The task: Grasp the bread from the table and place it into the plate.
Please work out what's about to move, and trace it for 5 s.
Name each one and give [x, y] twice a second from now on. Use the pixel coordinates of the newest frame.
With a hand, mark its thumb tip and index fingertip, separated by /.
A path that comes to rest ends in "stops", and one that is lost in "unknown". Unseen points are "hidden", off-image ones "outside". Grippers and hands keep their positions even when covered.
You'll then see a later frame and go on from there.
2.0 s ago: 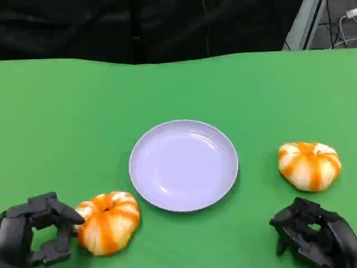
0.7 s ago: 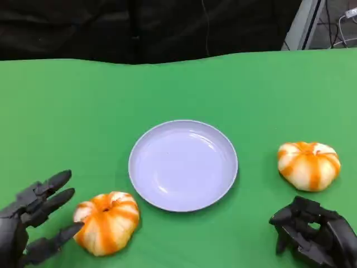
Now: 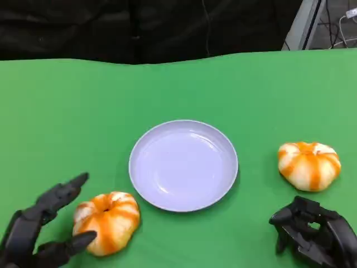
orange-striped bread bun: [107, 223] [107, 223] [109, 221] [112, 218] [114, 216] [114, 215] [115, 215] [110, 208] [103, 201] [97, 194] [123, 176]
left robot hand: [96, 234]/[88, 175] [107, 242]/[107, 183] [110, 241]/[115, 186] [113, 241]/[123, 189] [114, 240]/[128, 192] [113, 239]/[128, 192] [113, 238]/[129, 193] [109, 232]/[122, 187] [104, 225]/[113, 180] [99, 218]/[104, 173] [124, 202]/[132, 155]

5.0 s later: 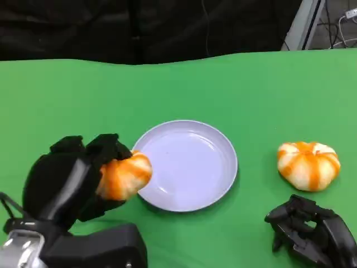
orange-striped bread bun: [123, 176] [150, 163] [169, 157] [184, 159] [191, 164] [194, 158] [183, 164] [176, 173] stops
left robot hand: [124, 202]/[132, 155] [152, 186]/[158, 143] [171, 179]/[178, 140] [184, 179]/[194, 142] [189, 182]/[201, 149] [190, 181]/[208, 136] [185, 175]/[201, 123] [180, 160]/[193, 107] [164, 150]/[175, 98] [120, 158]/[138, 109] [85, 176]/[99, 128]
right robot hand: [275, 250]/[265, 219] [271, 248]/[260, 217] [267, 248]/[256, 218] [264, 248]/[253, 218] [265, 248]/[253, 218] [264, 248]/[252, 218] [264, 248]/[252, 218] [264, 248]/[253, 218] stops

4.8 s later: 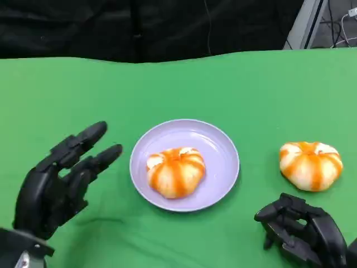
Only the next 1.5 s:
left robot hand: [88, 173]/[105, 124] [79, 180]/[90, 133] [70, 186]/[74, 143] [61, 193]/[59, 152]

